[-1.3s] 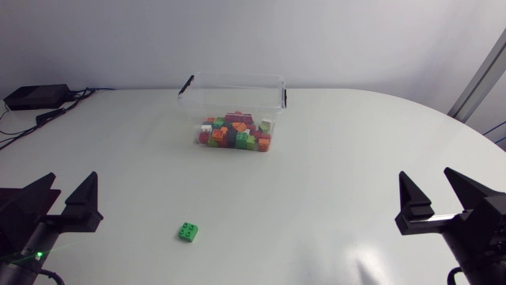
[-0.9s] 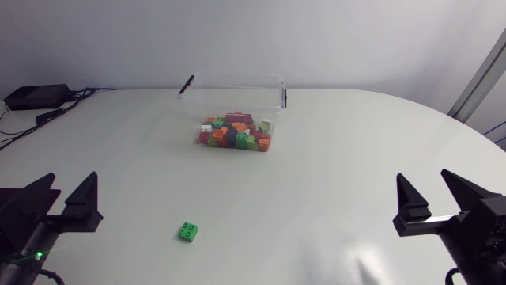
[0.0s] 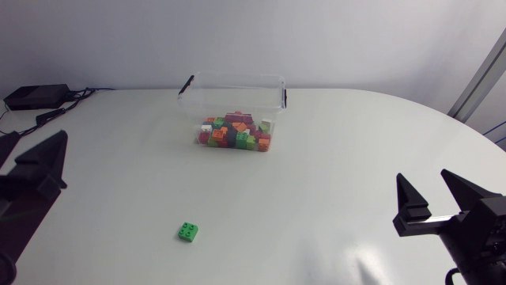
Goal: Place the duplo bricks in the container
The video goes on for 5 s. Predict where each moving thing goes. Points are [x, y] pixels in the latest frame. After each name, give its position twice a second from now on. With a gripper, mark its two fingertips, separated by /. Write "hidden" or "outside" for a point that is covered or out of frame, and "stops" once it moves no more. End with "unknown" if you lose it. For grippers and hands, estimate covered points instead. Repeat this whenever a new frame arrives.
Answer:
green duplo brick: [188, 232] [188, 232] [188, 232] [188, 232] [187, 232] [185, 232] hidden hidden hidden [225, 36] [224, 74]
robot's left gripper: [24, 137]/[74, 138] [97, 124]/[138, 128] [154, 192]/[185, 205] [173, 223]/[199, 237] [175, 225]/[195, 235] [175, 232]/[192, 241] [182, 226]/[192, 231] [195, 104]/[208, 107] [214, 53]/[227, 54] [220, 41]/[232, 42] [220, 50]/[252, 53]

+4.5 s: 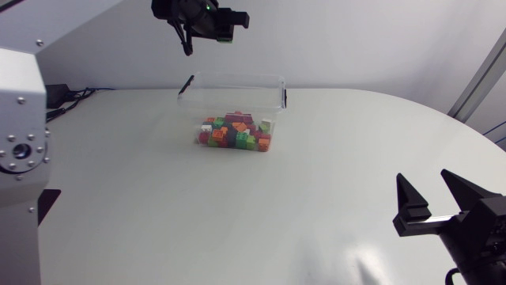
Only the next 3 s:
green duplo brick: [225, 36] [224, 74] [224, 113] [224, 121] stops
robot's left gripper: [220, 41]/[232, 42] [220, 50]/[252, 53] outside [43, 59]/[92, 64] [32, 114]/[83, 119] [41, 149]/[90, 153] [65, 176]/[106, 178]

